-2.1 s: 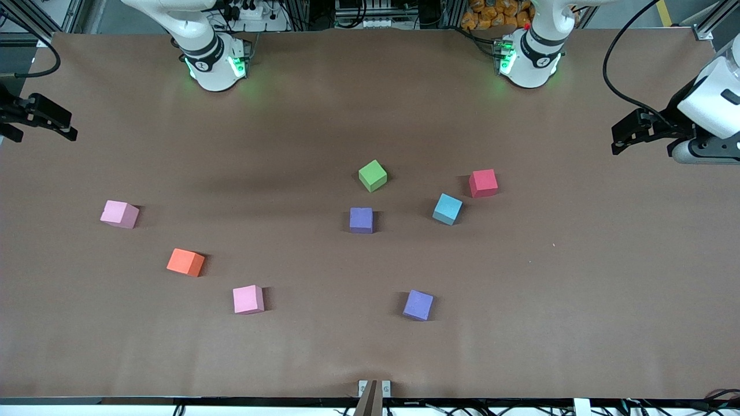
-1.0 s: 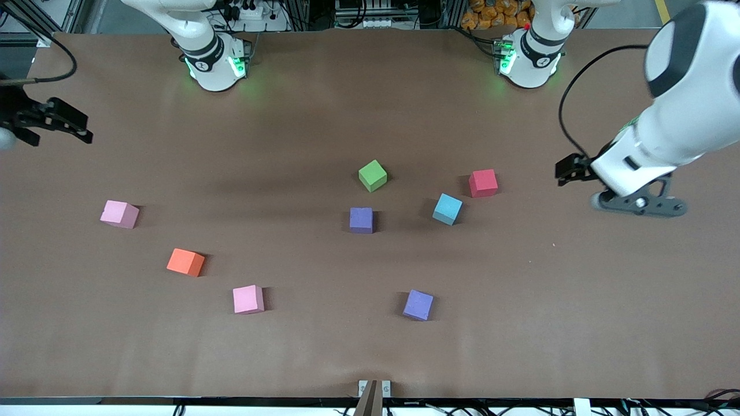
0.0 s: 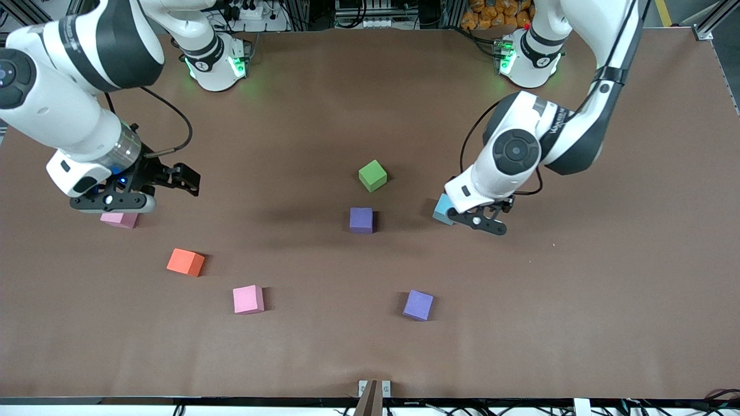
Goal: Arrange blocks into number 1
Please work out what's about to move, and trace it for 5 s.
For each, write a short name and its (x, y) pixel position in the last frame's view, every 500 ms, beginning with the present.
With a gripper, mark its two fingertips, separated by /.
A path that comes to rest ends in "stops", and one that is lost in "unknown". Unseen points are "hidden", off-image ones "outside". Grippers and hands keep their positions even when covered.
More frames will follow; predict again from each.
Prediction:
green block: (372, 176) (372, 176) (372, 176) hidden hidden hidden hidden hidden (328, 133) stops
robot's left gripper: (455, 197)/(490, 208) (425, 193)/(459, 197) (359, 172)/(388, 164) (362, 186)/(387, 169) (362, 189)/(385, 171) (361, 183)/(384, 166) (366, 182)/(380, 171) (338, 156)/(355, 152) (319, 128)/(336, 128) stops
robot's right gripper: (155, 193)/(196, 192) (167, 198)/(206, 202) (178, 209)/(215, 215) (180, 210)/(217, 215) (183, 211)/(220, 216) (203, 215)/(239, 218) (228, 225)/(263, 229) (241, 225)/(274, 231) stops

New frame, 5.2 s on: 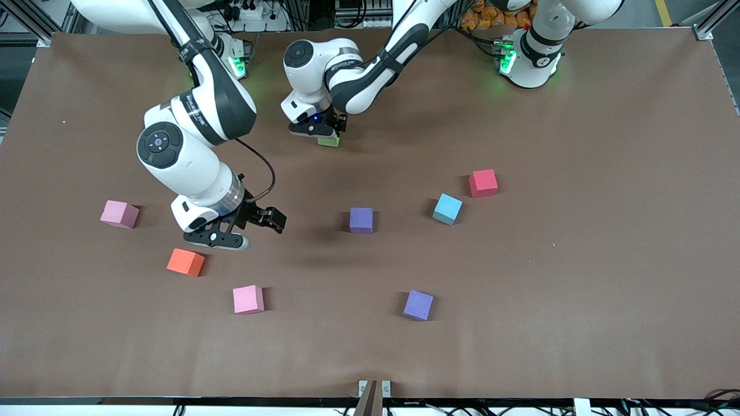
robot's left gripper: (319, 132)/(337, 134) (311, 131)/(338, 134) (326, 159)/(356, 158) (396, 222)/(428, 216) (440, 217)/(472, 211) (441, 197)/(471, 206) (432, 196)/(459, 212) (433, 199)/(459, 213) (433, 204)/(460, 218) (432, 203)/(459, 217) (437, 206)/(460, 213)
robot's right gripper: (245, 226)/(280, 229) (247, 227)/(282, 229) (246, 230)/(282, 228) (260, 227)/(295, 223) (308, 213)/(342, 212) (338, 215)/(370, 217) (343, 220)/(374, 221) (347, 222)/(377, 223) (350, 225)/(369, 226) (311, 214)/(330, 216) (304, 178)/(322, 179)

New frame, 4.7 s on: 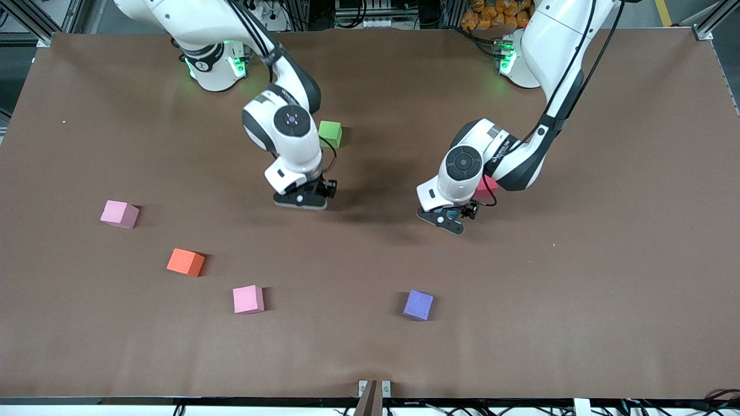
light blue block: (447, 209) (448, 209) (444, 208) (440, 207) (437, 205) (432, 202) (432, 205) hidden hidden hidden hidden
pink block: (249, 299) (249, 299) (249, 299) (249, 299) (249, 299) (249, 299) (249, 299) (249, 299) (243, 299) (237, 298) (230, 297)
robot's left gripper: (434, 203)/(461, 215) (438, 207)/(457, 212) (434, 212)/(454, 215) (420, 207)/(440, 207) (419, 206)/(438, 205) (415, 202)/(434, 202) (410, 207)/(430, 206) (372, 195)/(392, 193) (337, 175)/(356, 173) stops
robot's right gripper: (303, 199)/(322, 201) (306, 166)/(323, 167) (312, 156)/(329, 157) (317, 154)/(333, 154) (317, 153)/(333, 154) (313, 152)/(337, 153) (307, 161)/(336, 162) (251, 204)/(285, 204) (199, 266)/(235, 265) (210, 299)/(245, 297) (224, 303)/(256, 303)

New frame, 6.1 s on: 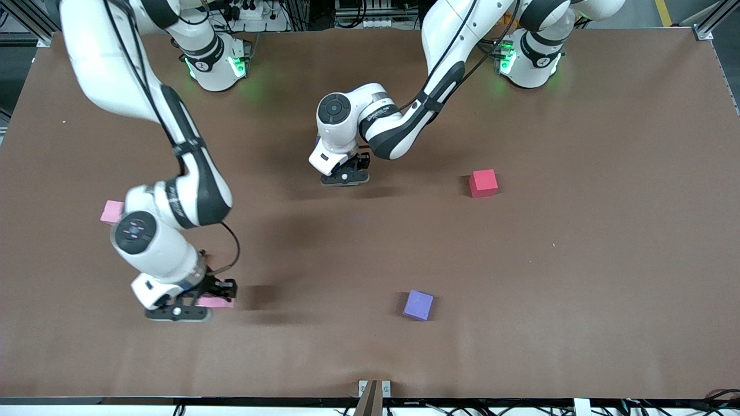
light blue block: hidden (351, 180) (351, 184) (342, 179) (332, 174) stops
pink block: (215, 296) (184, 281) (174, 275) (172, 275) (171, 274) (171, 274) (171, 274) (175, 272) (181, 270) (183, 269) (198, 266)
robot's left gripper: (336, 173)/(355, 171) (343, 181)/(362, 180) (342, 184)/(361, 183) (327, 177)/(346, 176) (319, 171)/(338, 170) (317, 167)/(336, 166) (316, 165)/(335, 165) (316, 170)/(334, 170) (314, 168)/(333, 168) (309, 165)/(336, 166) (335, 192)/(365, 189)
robot's right gripper: (208, 299)/(230, 299) (173, 282)/(197, 282) (164, 277)/(187, 278) (162, 277)/(185, 278) (161, 276)/(184, 278) (161, 276)/(184, 277) (162, 275)/(185, 276) (164, 275)/(187, 276) (173, 272)/(196, 273) (174, 271)/(196, 272) (183, 269)/(206, 271)

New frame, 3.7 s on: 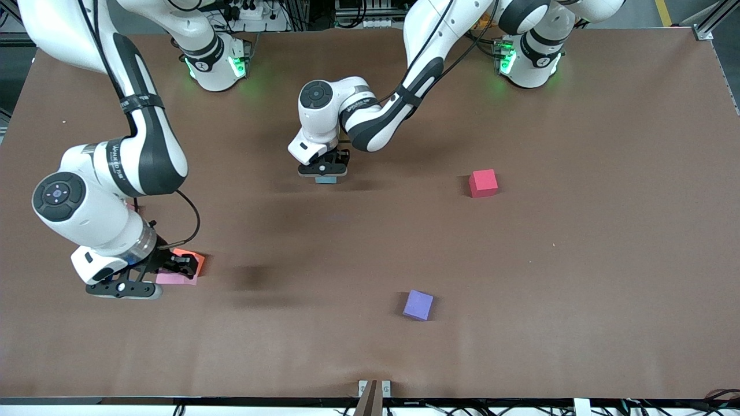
pink block: (177, 272) (183, 269) (183, 269) (213, 263) (269, 245) (313, 220) (330, 206) (333, 200) (333, 197) (334, 193) (333, 190)
robot's left gripper: (315, 170)/(334, 170) (313, 166)/(332, 167) (311, 167)/(340, 168) (359, 212)/(391, 207) (447, 237)/(480, 226) (503, 223)/(534, 211) (491, 193)/(520, 181) (482, 181)/(509, 169) (470, 185)/(497, 173) stops
robot's right gripper: (167, 274)/(190, 275) (173, 272)/(196, 272) (174, 271)/(197, 272) (200, 265)/(223, 267) (260, 246)/(282, 248) (312, 223)/(331, 222) (324, 208)/(342, 206) (321, 202)/(340, 202) (321, 200)/(339, 200) (322, 196)/(340, 196) (321, 192)/(338, 191)

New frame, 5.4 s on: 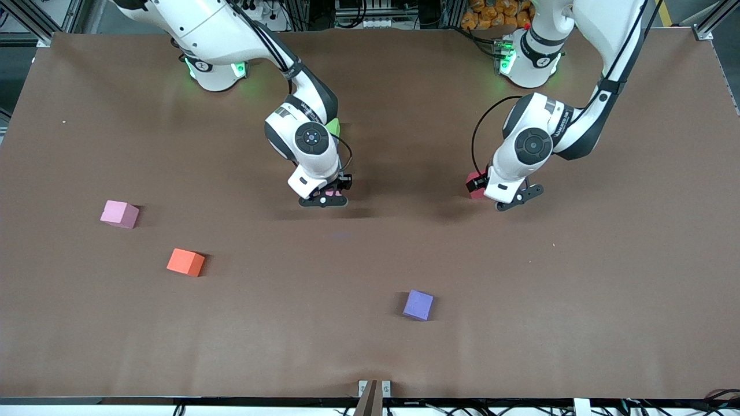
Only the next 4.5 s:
red block: (481, 185) (481, 184) (481, 185) (481, 185) (464, 203) (430, 217) (384, 225) (351, 223) (340, 216) (335, 213)
robot's left gripper: (475, 188)/(502, 176) (476, 189)/(503, 176) (470, 189)/(498, 178) (472, 188)/(491, 181) (460, 207)/(479, 200) (413, 218)/(432, 214) (370, 226)/(388, 223) (342, 222)/(360, 219) (326, 211)/(344, 209) (325, 211)/(343, 209)
robot's right gripper: (320, 191)/(338, 190) (311, 189)/(340, 189) (288, 209)/(320, 212) (218, 223)/(254, 229) (143, 234)/(180, 242) (74, 216)/(116, 224) (52, 214)/(93, 222) (42, 203)/(84, 211) (50, 160)/(95, 164) (76, 152)/(122, 153)

